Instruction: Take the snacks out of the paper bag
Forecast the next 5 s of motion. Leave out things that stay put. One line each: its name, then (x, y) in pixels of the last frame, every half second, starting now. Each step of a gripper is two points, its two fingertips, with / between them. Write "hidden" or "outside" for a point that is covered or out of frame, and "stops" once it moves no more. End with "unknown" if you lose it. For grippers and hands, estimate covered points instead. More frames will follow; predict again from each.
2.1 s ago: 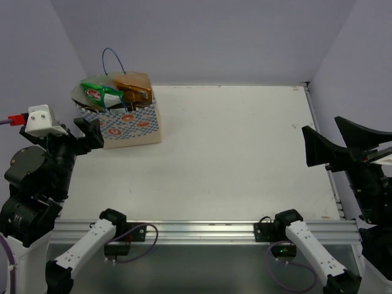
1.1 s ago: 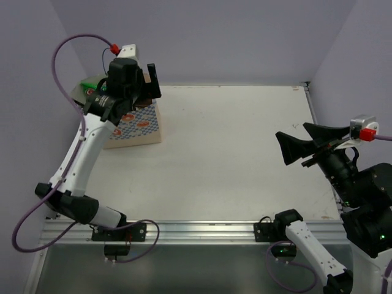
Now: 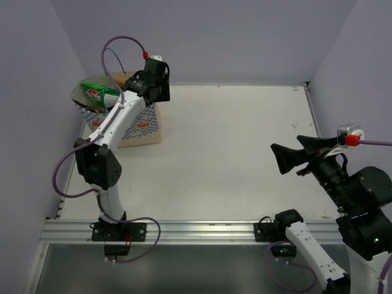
blue checkered paper bag: (119, 111) (121, 111) (178, 115) (202, 123) (218, 127) stops
brown chip bag with white label: (111, 113) (113, 114) (170, 115) (193, 121) (208, 128) stops
brown Kettle chip bag: (104, 114) (106, 115) (162, 109) (186, 110) (203, 112) stops
green Chuba cassava chip bag: (104, 99) (107, 99) (171, 94) (201, 103) (221, 111) stops
orange chip bag: (133, 98) (134, 98) (192, 103) (217, 118) (234, 130) stops
robot's left gripper: (152, 98)/(165, 97) (168, 96)/(169, 96) (219, 125)/(220, 126) (225, 152)/(231, 158) (222, 120)/(245, 134) (194, 106)/(218, 111) (182, 115)/(204, 118) (197, 100)/(219, 105) (171, 118)/(193, 116) (182, 128)/(196, 127) (188, 123)/(193, 123)
robot's right gripper: (273, 142)/(297, 134) (272, 143)/(296, 135) (272, 146)/(296, 136) (272, 145)/(296, 136) (266, 136)/(289, 128) (261, 130)/(284, 127) (254, 134)/(277, 132) (251, 138)/(272, 135) (250, 139)/(272, 135) (248, 137)/(269, 133) (249, 136)/(269, 131)

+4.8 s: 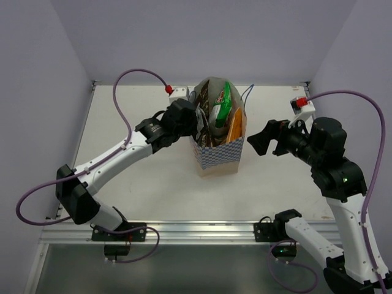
blue checkered paper bag: (218, 127) (215, 126) (201, 127) (185, 136) (176, 141) (176, 145) (175, 146) (171, 143) (164, 140) stops
brown chip bag with white label: (208, 129) (205, 127) (194, 126) (180, 136) (172, 143) (173, 146) (173, 145) (187, 128) (250, 108) (245, 111) (219, 101)
brown Kettle chip bag: (203, 112) (203, 112) (195, 110) (180, 120) (169, 126) (168, 129) (167, 129) (166, 127) (163, 124) stops
green Chuba cassava chip bag: (221, 111) (224, 112) (217, 116) (203, 132) (193, 143) (194, 143) (195, 143) (194, 138) (184, 128) stops
orange chip bag: (234, 130) (231, 130) (214, 138) (198, 153) (188, 162) (189, 162) (190, 161) (182, 158) (170, 153) stops
robot's left gripper: (185, 125)/(195, 125) (187, 118)/(187, 118) (173, 110)/(173, 110) (157, 109)/(157, 109) (157, 112)/(157, 112) (152, 117)/(153, 117) (149, 120)/(150, 120) (144, 120)/(144, 120) (134, 123)/(134, 123) stops
robot's right gripper: (248, 137)/(269, 133) (247, 132)/(267, 126) (218, 126)/(236, 120) (183, 122)/(203, 122) (168, 144)/(187, 146) (165, 143)/(180, 146) (175, 141)/(175, 141) (196, 113)/(196, 113) (263, 91)/(263, 91) (244, 91)/(244, 91) (231, 97)/(232, 97)

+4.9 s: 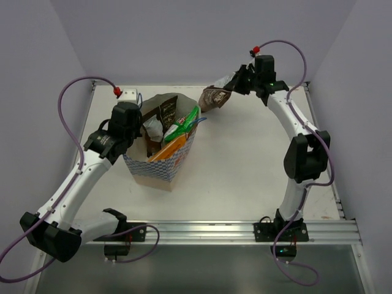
blue checkered paper bag: (161, 140) (164, 140) (167, 141) (168, 142) (169, 143) (170, 143) (170, 143) (166, 140) (162, 139) stops
brown chip bag with white label: (217, 96) (223, 117) stops
brown Kettle chip bag: (159, 124) (162, 124) (164, 125) (166, 126) (167, 127) (167, 128) (167, 127) (178, 113) (250, 85) (261, 75) (257, 81)
green Chuba cassava chip bag: (181, 126) (184, 128) (186, 132) (185, 137) (183, 141) (183, 142) (183, 142) (185, 135) (181, 131) stops
orange chip bag: (168, 152) (173, 153) (176, 154) (178, 157) (178, 159) (178, 160) (177, 160) (172, 157) (166, 155) stops
robot's left gripper: (131, 125)/(131, 125) (133, 124)/(133, 124) (134, 123)/(135, 123) (140, 117)/(140, 117) (142, 117)/(142, 117) (144, 118)/(144, 118) (143, 119)/(143, 119) (141, 119)/(141, 119) (138, 119)/(138, 119) stops
robot's right gripper: (227, 87)/(227, 87) (241, 121)/(254, 130) (229, 93)/(249, 96) (181, 102)/(199, 107) (163, 117)/(180, 126) (164, 115)/(179, 127) (171, 122)/(171, 122) (177, 102)/(177, 102) (247, 70)/(247, 71) (279, 62)/(279, 62) (260, 83)/(260, 83)

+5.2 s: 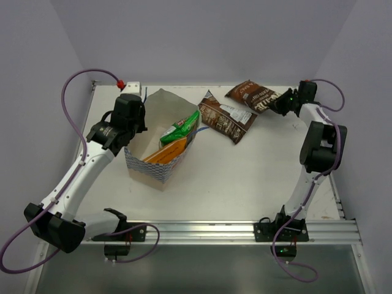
blue checkered paper bag: (161, 138) (161, 138) (168, 138) (170, 140) (169, 140) (170, 140) (170, 141) (169, 142) (168, 142) stops
green Chuba cassava chip bag: (179, 129) (179, 130) (186, 135) (184, 140) (184, 140) (184, 140) (184, 140) (184, 137) (183, 135) (176, 128) (221, 124)
orange chip bag: (166, 154) (167, 154) (174, 157) (176, 159) (175, 158) (176, 158) (176, 158) (175, 156) (174, 157) (174, 160) (170, 158)
robot's left gripper: (139, 121)/(139, 121) (140, 120)/(140, 120) (144, 117)/(144, 117) (146, 116)/(146, 116) (147, 116)/(147, 116) (148, 117)/(148, 117) (147, 119)/(147, 119) (147, 121)/(147, 122) (148, 123)/(148, 123) (147, 125)/(147, 125) (143, 125)/(144, 125)
robot's right gripper: (266, 105)/(267, 106) (277, 100)/(290, 112) (214, 106)/(232, 104) (174, 147)/(189, 132) (176, 150)/(191, 135) (187, 130)/(210, 127) (189, 137)/(212, 140) (187, 130)/(208, 137) (197, 127)/(202, 129) (183, 116)/(183, 116) (194, 73)/(194, 73)

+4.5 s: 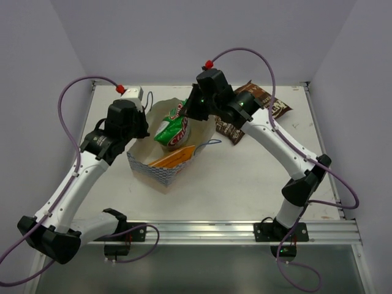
green Chuba cassava chip bag: (174, 126) (224, 124) (274, 122) (269, 154) (273, 145) stops
orange chip bag: (173, 160) (170, 158) (167, 155) (167, 155) (168, 155) (170, 156) (171, 157) (175, 157) (175, 157) (176, 156) (181, 143)
robot's left gripper: (147, 125)/(147, 125) (143, 125)/(143, 125) (139, 124)/(139, 124) (139, 124)/(139, 124) (139, 124)/(139, 124) (140, 121)/(141, 121) (144, 120)/(144, 120) (146, 116)/(147, 116) (148, 116)/(148, 116) (148, 116)/(149, 116) (145, 115)/(145, 115)
robot's right gripper: (181, 113)/(181, 113) (201, 70)/(201, 70) (291, 95)/(291, 95) (290, 143)/(290, 144) (295, 124)/(301, 139) (286, 100)/(302, 117) (196, 123)/(213, 109) (170, 160)/(176, 138) (171, 168)/(175, 147) (171, 155)/(171, 155) (180, 126)/(180, 125)

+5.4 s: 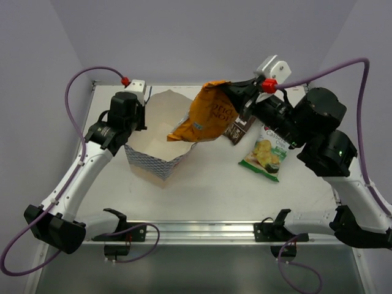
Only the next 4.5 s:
blue checkered paper bag: (162, 137) (142, 131) (134, 124) (133, 121) stops
orange chip bag: (206, 113) (239, 113) (199, 129) (200, 149) (201, 155) stops
robot's left gripper: (141, 117)/(141, 117) (119, 118)/(119, 118) (109, 110)/(109, 110) (107, 109)/(107, 109) (102, 111)/(114, 106) (82, 108)/(107, 97) (74, 119)/(103, 113) (70, 138)/(100, 132) (71, 145)/(100, 138) (72, 145)/(101, 138)
robot's right gripper: (221, 83)/(221, 83) (256, 88)/(256, 88) (206, 112)/(207, 112) (198, 153)/(199, 152) (200, 184)/(212, 166) (215, 150)/(237, 135) (295, 129)/(321, 129) (307, 143)/(332, 143) stops

